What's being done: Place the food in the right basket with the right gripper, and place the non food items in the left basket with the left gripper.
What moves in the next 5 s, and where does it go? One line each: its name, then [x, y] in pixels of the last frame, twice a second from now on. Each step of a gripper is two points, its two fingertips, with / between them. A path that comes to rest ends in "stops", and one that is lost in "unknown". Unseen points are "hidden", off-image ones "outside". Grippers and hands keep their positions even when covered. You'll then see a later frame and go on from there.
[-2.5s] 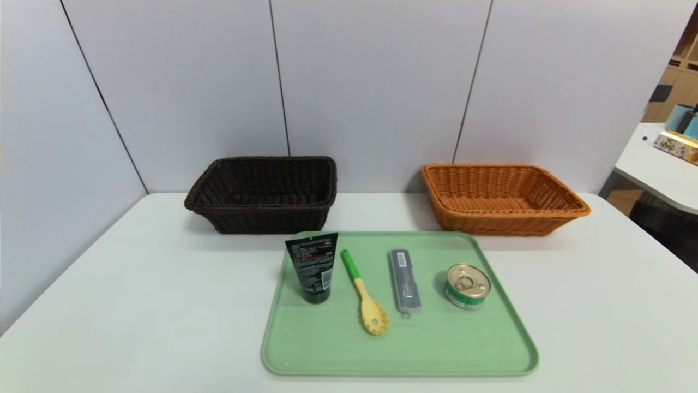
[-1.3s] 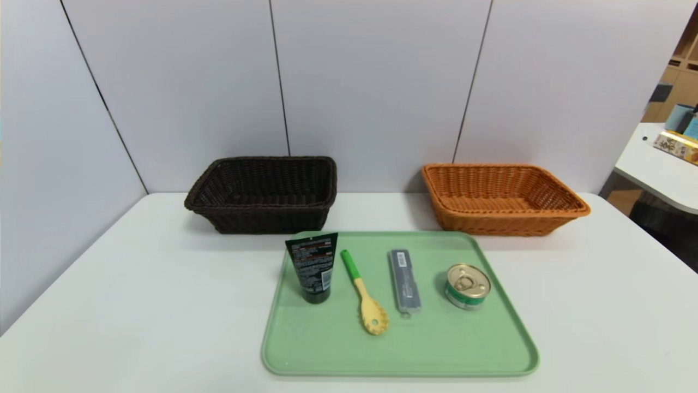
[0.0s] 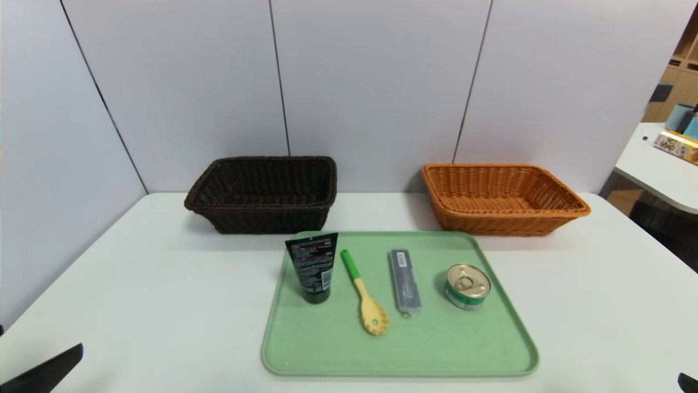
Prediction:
robot's left gripper: [5, 330]/[81, 343] [66, 278]/[132, 283] [104, 257]/[164, 266] [174, 257]/[226, 275] [233, 244]/[277, 275] [263, 248]/[304, 283] [284, 255]/[321, 293] [300, 253]/[335, 287] [303, 256]/[337, 290] [307, 250]/[342, 282] [312, 249]/[346, 280]
robot's right gripper: [681, 372]/outside [616, 306]/[680, 296] [590, 303]/[649, 292] [575, 294]/[631, 280] [557, 303]/[609, 281] [554, 305]/[604, 281] [554, 310]/[604, 284] [541, 285]/[590, 261] [518, 294]/[560, 262] [516, 299]/[557, 266] [517, 301]/[558, 268]

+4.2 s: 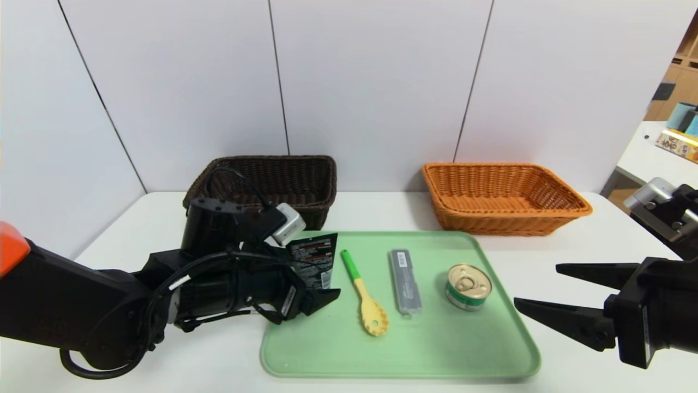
black cosmetic tube: [313, 265] [313, 265] [313, 265] [316, 263] [317, 250] [305, 198] [286, 163] [266, 159] [261, 166] [269, 179] [273, 183]
robot's left gripper: [304, 256]/[338, 289] [310, 248]/[344, 280] [312, 249]/[346, 280] [324, 257]/[333, 265] [324, 250]/[330, 256] [315, 196]/[322, 200] [290, 144]/[297, 147] [270, 155]/[276, 157] [266, 167]/[272, 169] [263, 167]/[278, 172] [253, 155]/[280, 163]

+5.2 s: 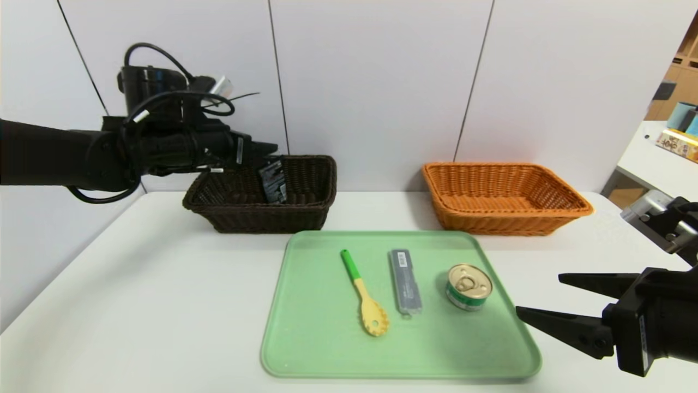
robot's left gripper: [244, 137]/[275, 145] [260, 136]/[302, 147] [292, 188]/[348, 199] [304, 229]/[360, 235] [320, 249]/[373, 258] [318, 265]/[370, 270] [319, 267]/[371, 270] [320, 272]/[374, 272] [324, 277]/[377, 274] [321, 274]/[372, 271] [331, 275]/[361, 273]

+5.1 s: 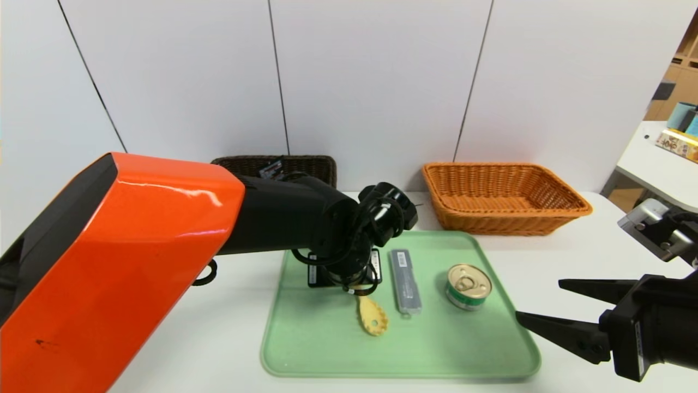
yellow pasta spoon with green handle: [363, 297] [347, 304] [323, 273] [277, 222] [240, 186] [238, 172] hidden hidden hidden hidden hidden
robot's left gripper: [334, 275]/[358, 273] [344, 274]/[348, 274] [337, 251]/[340, 250] [290, 182]/[294, 183] [265, 162]/[268, 163] [269, 155]/[271, 157] [271, 167]/[272, 170] [273, 172]/[275, 177] [268, 155]/[279, 179] [299, 163]/[330, 187] [339, 212]/[395, 231]

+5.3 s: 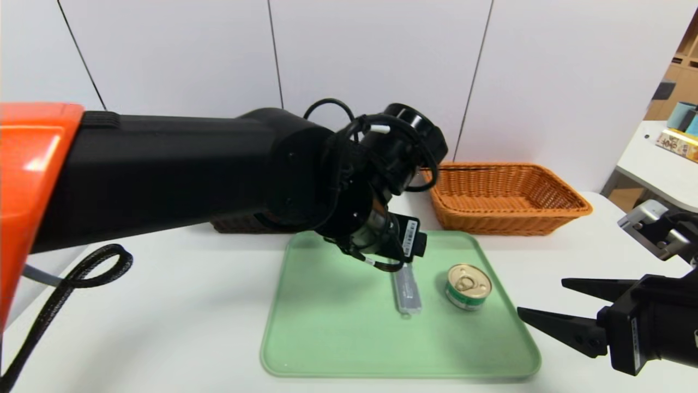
flat grey plastic case: [405, 282] [405, 282] [405, 282] [405, 282] [405, 282] [404, 282] [399, 282] [389, 258] [345, 210] [265, 163] [230, 155]
robot's left gripper: [355, 231]/[414, 246] [367, 253]/[426, 260] [372, 262]/[427, 268] [372, 268]/[426, 275] [371, 270]/[424, 277] [369, 270]/[421, 278] [382, 272]/[408, 276] [385, 267]/[402, 269] [344, 199]/[361, 203] [264, 152]/[280, 157] [219, 149]/[230, 157]

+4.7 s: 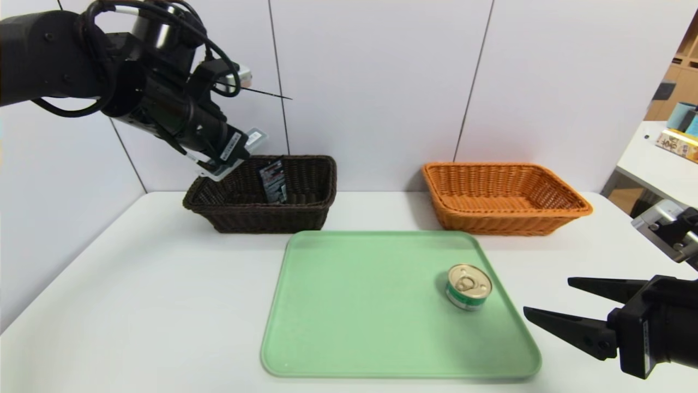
flat grey plastic case: [233, 155] [226, 156] [233, 164] [242, 175] [240, 203] stops
robot's left gripper: [235, 147]/[248, 154] [219, 150]/[228, 158] [235, 150]/[244, 157] [242, 165]/[251, 173] [234, 157]/[255, 173] [229, 136]/[265, 146] [247, 180]/[296, 188] [248, 227]/[297, 261] [245, 256]/[287, 314] [243, 264]/[284, 325] [244, 263]/[285, 323]
robot's right gripper: [526, 306]/[569, 278] [526, 308]/[570, 280] [526, 309]/[570, 280] [526, 309]/[570, 281] [526, 309]/[570, 280] [524, 305]/[568, 277] [516, 289]/[559, 263] [494, 277]/[538, 254] [485, 274]/[529, 253] [474, 282]/[518, 261] [468, 295]/[510, 274]

